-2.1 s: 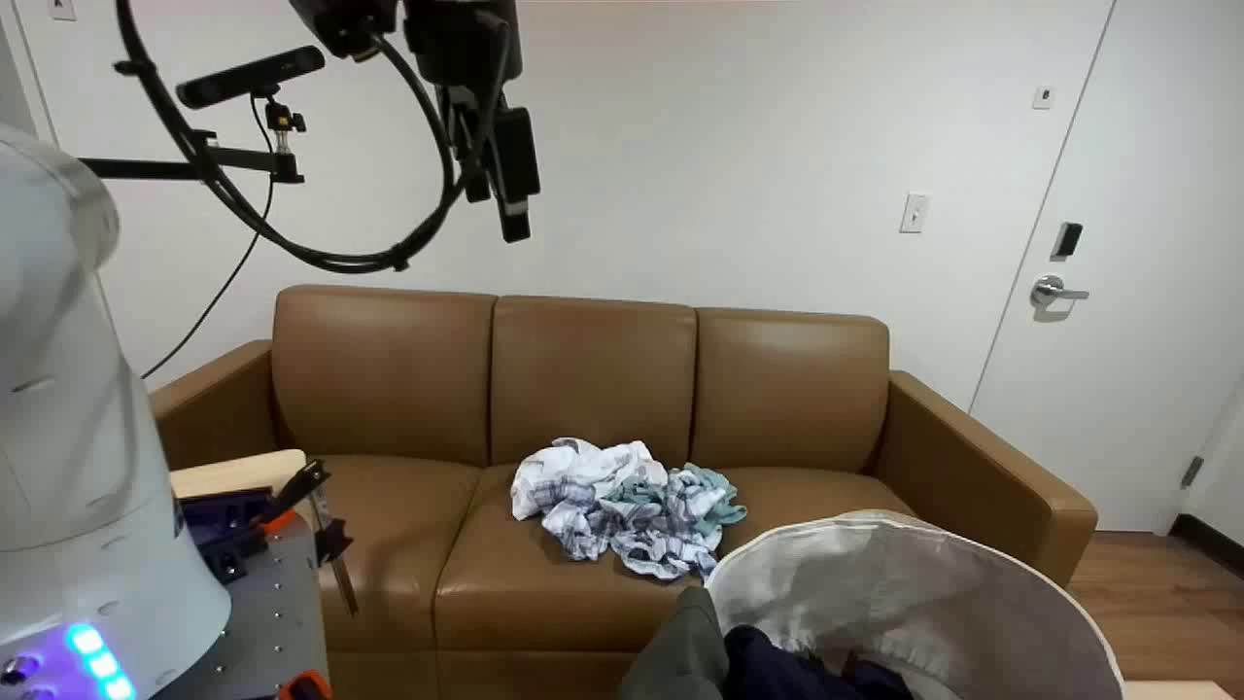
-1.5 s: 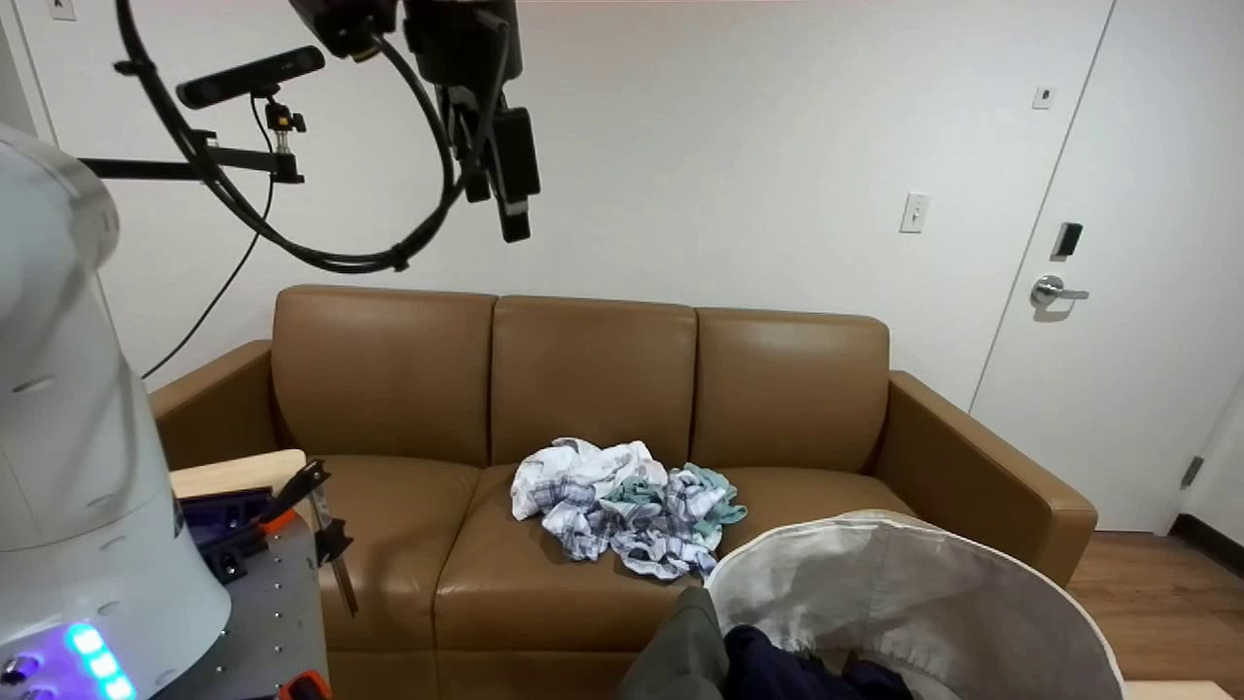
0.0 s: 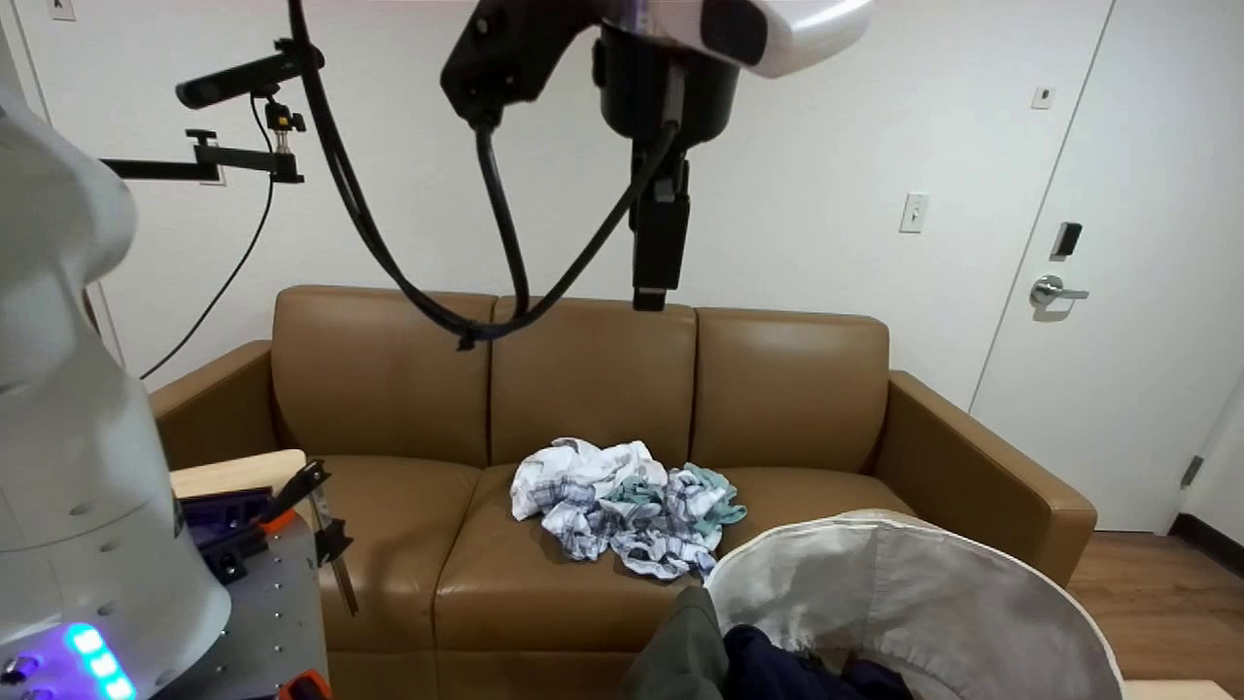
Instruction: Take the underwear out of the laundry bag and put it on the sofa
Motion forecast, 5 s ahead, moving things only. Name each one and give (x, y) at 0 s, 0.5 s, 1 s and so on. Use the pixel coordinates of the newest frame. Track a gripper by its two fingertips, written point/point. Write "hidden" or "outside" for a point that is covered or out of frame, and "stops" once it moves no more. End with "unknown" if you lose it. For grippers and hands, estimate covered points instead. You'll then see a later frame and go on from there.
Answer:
gripper: (648, 305)/(649, 229) (658, 320)/(662, 242) (761, 531)/(779, 424) (765, 572)/(785, 462) (741, 579)/(761, 478) (741, 627)/(762, 522) (835, 649)/(802, 551) (834, 638)/(798, 545) (812, 661)/(775, 580) outside/(782, 643) outside/(789, 667)

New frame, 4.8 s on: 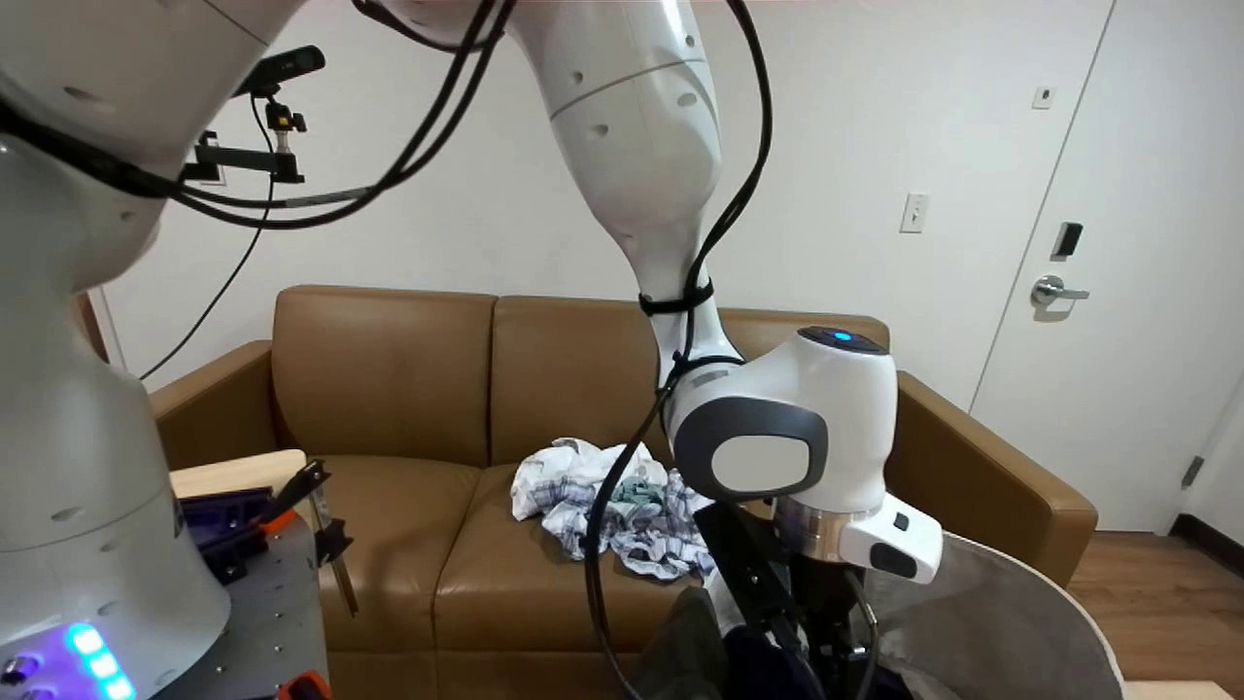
navy blue underwear: (793, 677) (793, 677) (803, 669) (848, 628) (853, 603) (876, 519) (861, 473) (820, 349) (725, 244) (678, 219) (621, 210)
gripper: outside/(787, 645) outside/(797, 697) outside/(834, 697) (915, 574)/(910, 569) (916, 526)/(911, 522) (932, 364)/(927, 363) (919, 261)/(913, 261) (848, 134)/(843, 135) (778, 30)/(774, 33) (697, 32)/(693, 34) (655, 45)/(651, 47)

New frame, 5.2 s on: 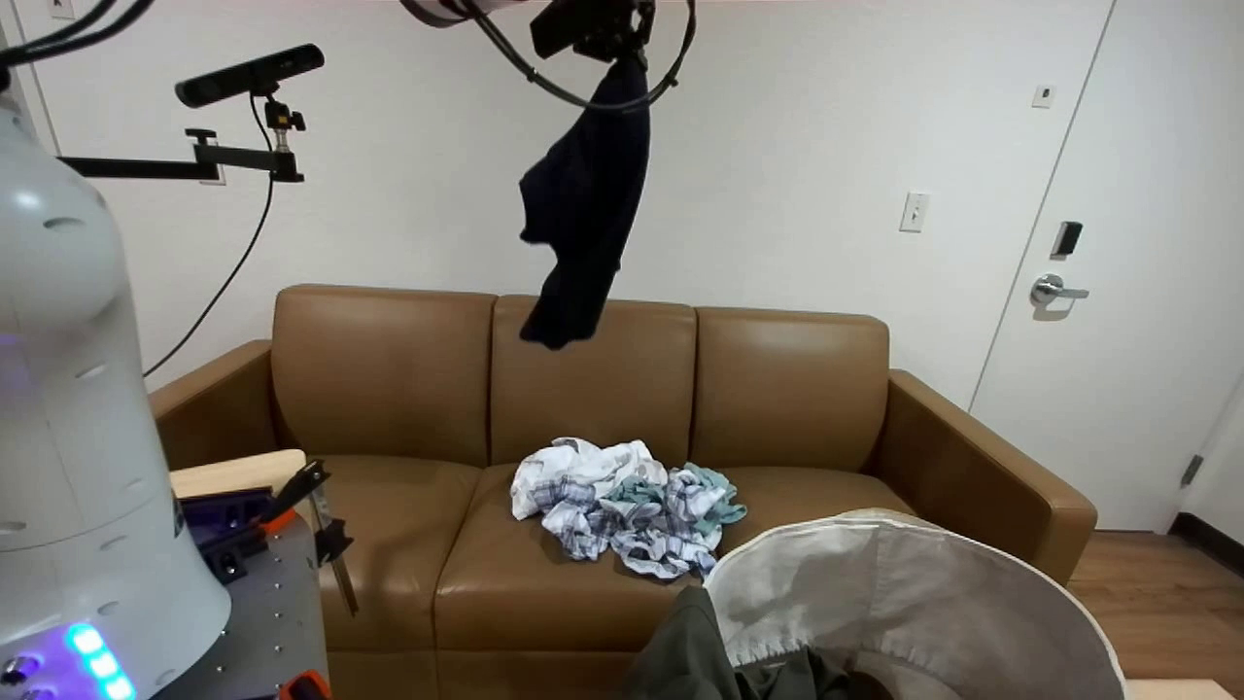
navy blue underwear: (587, 204) (576, 312) (560, 243) (597, 362) (570, 362) (571, 426) (570, 430) (578, 450) (582, 467) (587, 479) (590, 494)
gripper: (645, 65)/(642, 67) (565, 178)/(562, 178) (604, 130)/(601, 131) (594, 228)/(591, 228) (596, 247)/(593, 247) (585, 320)/(582, 320) (586, 323)/(583, 322) (586, 363)/(584, 363) (593, 369)/(590, 368) (612, 403)/(609, 403) (628, 438)/(625, 438)

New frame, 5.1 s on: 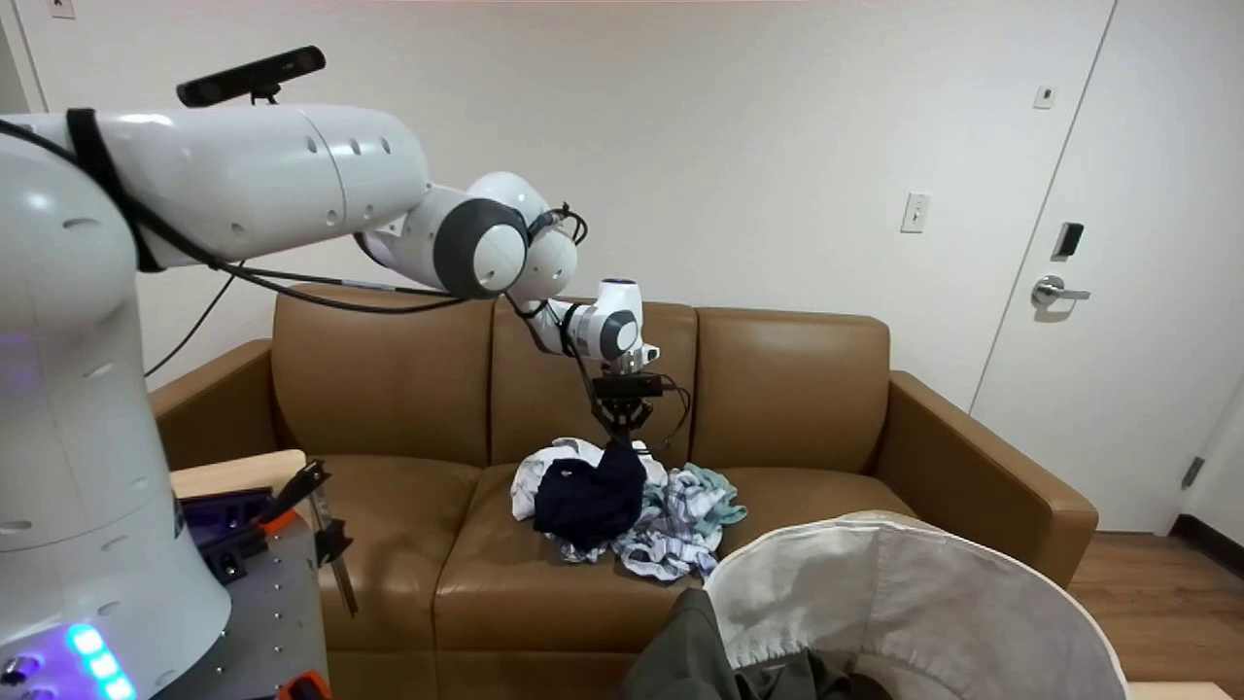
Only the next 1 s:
gripper: (627, 444)/(621, 444) (626, 414)/(601, 414) (634, 355)/(596, 356)

